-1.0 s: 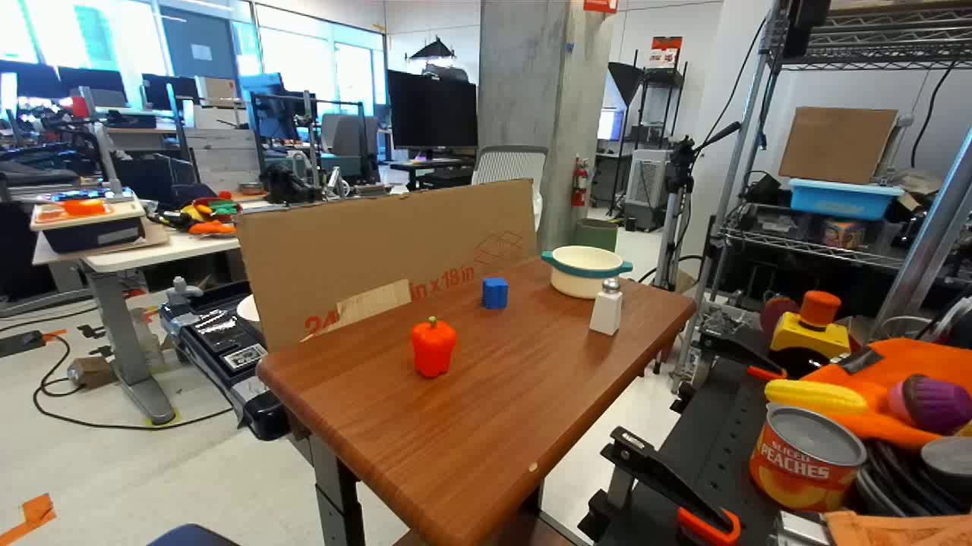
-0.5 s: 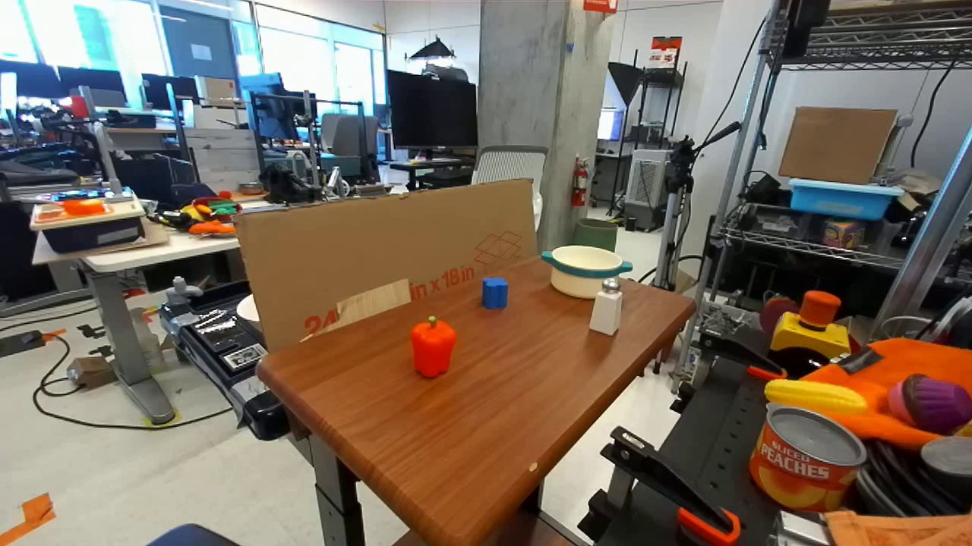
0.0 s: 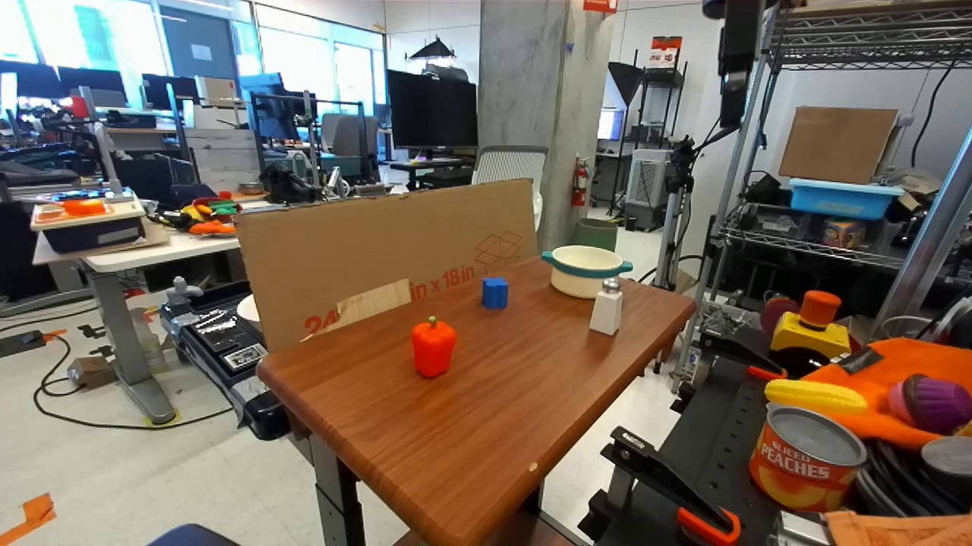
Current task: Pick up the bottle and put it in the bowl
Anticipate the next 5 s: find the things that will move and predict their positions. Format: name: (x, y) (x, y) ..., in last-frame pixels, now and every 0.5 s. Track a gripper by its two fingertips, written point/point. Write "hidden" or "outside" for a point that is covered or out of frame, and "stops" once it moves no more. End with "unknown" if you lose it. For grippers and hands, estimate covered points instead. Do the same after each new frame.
white shaker bottle with silver cap: (607, 308) (607, 308) (607, 308) (607, 308) (607, 308) (604, 305) (579, 255) (574, 189) (580, 219) (587, 256) (591, 271)
gripper: (730, 129)/(733, 121) (668, 204)/(660, 215) (642, 236)/(631, 255) (628, 258)/(611, 279) (628, 278)/(607, 297) (617, 299)/(608, 308) (595, 250)/(583, 254) (591, 185)/(578, 184) (585, 216)/(571, 216) (597, 254)/(583, 257) (601, 266)/(586, 270)

